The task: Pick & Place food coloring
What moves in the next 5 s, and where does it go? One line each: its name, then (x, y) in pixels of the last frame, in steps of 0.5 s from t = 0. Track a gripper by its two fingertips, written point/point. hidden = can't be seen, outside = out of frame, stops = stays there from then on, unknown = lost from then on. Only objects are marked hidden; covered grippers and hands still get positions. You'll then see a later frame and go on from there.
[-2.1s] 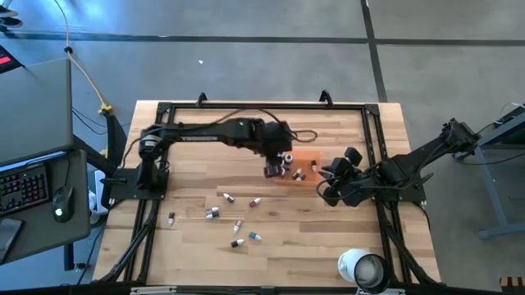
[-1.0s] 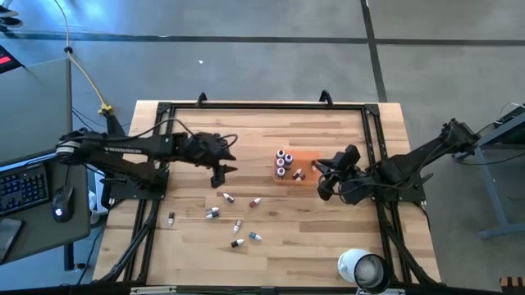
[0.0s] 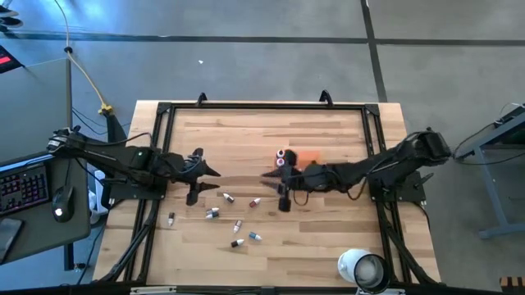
red food coloring bottle: (255, 202) hidden hidden hidden hidden hidden hidden hidden hidden (304, 169) (304, 169)
robot's left gripper: (220, 175)/(220, 185) (220, 171)/(220, 181) (218, 171)/(218, 181) (218, 171)/(218, 181) (218, 171)/(218, 181) (218, 171)/(218, 181) (218, 175)/(217, 185) (210, 178)/(212, 186) (207, 190)/(209, 198) (209, 186)/(211, 195) (211, 187)/(212, 195)
robot's right gripper: (260, 181)/(261, 175) (244, 200)/(244, 189) (249, 210)/(247, 200) (257, 205)/(255, 196) (253, 203)/(253, 199) (264, 184)/(264, 181) (302, 174)/(304, 171) (300, 171)/(304, 164) (260, 204)/(261, 196) (249, 233)/(251, 225) (254, 240)/(255, 232)

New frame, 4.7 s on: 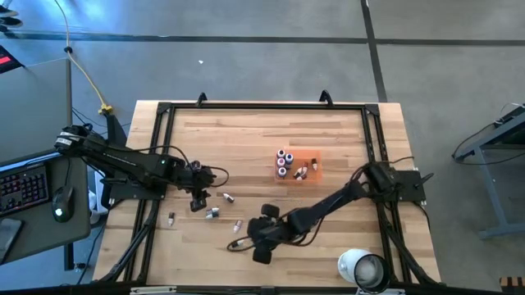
robot's left gripper: (210, 187)/(211, 195) (211, 187)/(212, 196) (211, 189)/(213, 197) (211, 189)/(213, 197) (213, 189)/(214, 197) (210, 196)/(211, 204) (209, 198)/(210, 206) (208, 202)/(208, 211) (209, 199)/(209, 208) (232, 193)/(230, 202) (232, 194)/(231, 202)
robot's right gripper: (251, 238)/(253, 230) (256, 238)/(258, 230) (257, 235)/(257, 232) (285, 195)/(286, 192) (316, 168)/(318, 165) (313, 169)/(317, 163) (297, 181)/(301, 176) (295, 197)/(299, 191) (280, 204)/(283, 198) (273, 204)/(276, 198) (283, 208)/(286, 202)

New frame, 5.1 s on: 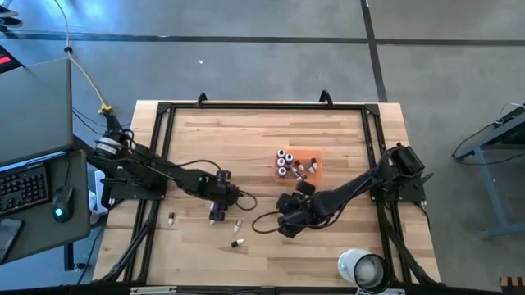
robot's left gripper: (233, 193)/(231, 202) (235, 195)/(235, 201) (246, 196)/(246, 200) (294, 190)/(293, 194) (314, 165)/(315, 169) (312, 162)/(313, 166) (303, 159)/(305, 166) (253, 157)/(253, 165) (221, 174)/(222, 181) stops
robot's right gripper: (285, 209)/(287, 203) (313, 194)/(318, 189) (322, 191)/(327, 186) (333, 197)/(337, 192) (357, 227)/(363, 223) (342, 221)/(346, 215) (335, 214)/(339, 208) (293, 214)/(296, 207) (254, 229)/(253, 221) (238, 241)/(236, 234) (234, 249)/(232, 243)

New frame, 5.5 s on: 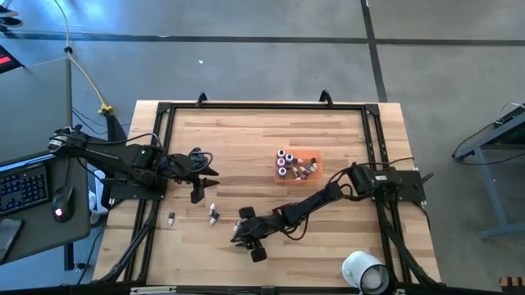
robot's right gripper: (235, 245)/(233, 238) (246, 239)/(243, 232) (250, 240)/(247, 233) (241, 232)/(238, 224) (239, 226)/(236, 219) (236, 226)/(232, 219) (230, 230)/(226, 223) (235, 231)/(231, 224) (237, 227)/(234, 221) (235, 223)/(233, 221) (258, 197)/(257, 194)

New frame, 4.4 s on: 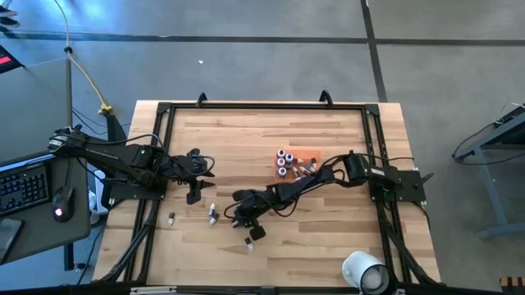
pale-labeled food coloring bottle: (236, 225) hidden hidden hidden hidden (296, 166) (296, 165) (297, 165) (297, 164) hidden (296, 159)
robot's left gripper: (215, 176)/(215, 184) (216, 176)/(216, 184) (216, 176)/(216, 184) (215, 180)/(216, 187) (213, 183)/(216, 189) (204, 198)/(208, 203) (172, 202)/(178, 206) (169, 214)/(175, 218) (169, 217)/(174, 221) (178, 216)/(181, 218) (223, 179)/(225, 182)
robot's right gripper: (235, 224)/(234, 222) (247, 203)/(246, 200) (287, 183)/(287, 180) (296, 165)/(297, 162) (293, 161)/(295, 155) (289, 154)/(293, 148) (289, 159)/(292, 153) (288, 160)/(291, 154) (286, 160)/(290, 154) (284, 154)/(288, 148) (311, 144)/(316, 139)

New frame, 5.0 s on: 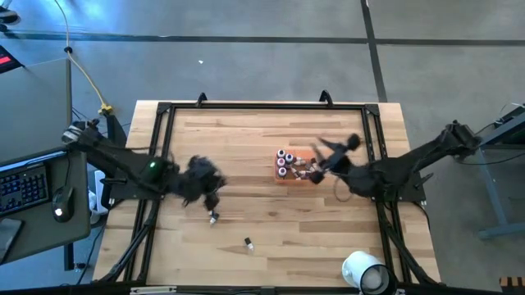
robot's left gripper: (223, 179)/(225, 182) (287, 165)/(287, 169) (307, 166)/(308, 170) (306, 159)/(307, 164) (292, 151)/(294, 160) (242, 147)/(244, 156) (223, 168)/(225, 176) (221, 169)/(223, 177) (218, 181)/(220, 190) stops
robot's right gripper: (311, 144)/(316, 139) (325, 155)/(330, 150) (323, 179)/(325, 173) (323, 179)/(325, 173) (320, 177)/(322, 171) (299, 181)/(300, 174) (256, 216)/(256, 209) (241, 233)/(243, 227) (249, 238)/(253, 233) (243, 241)/(247, 235) (248, 242)/(251, 237)

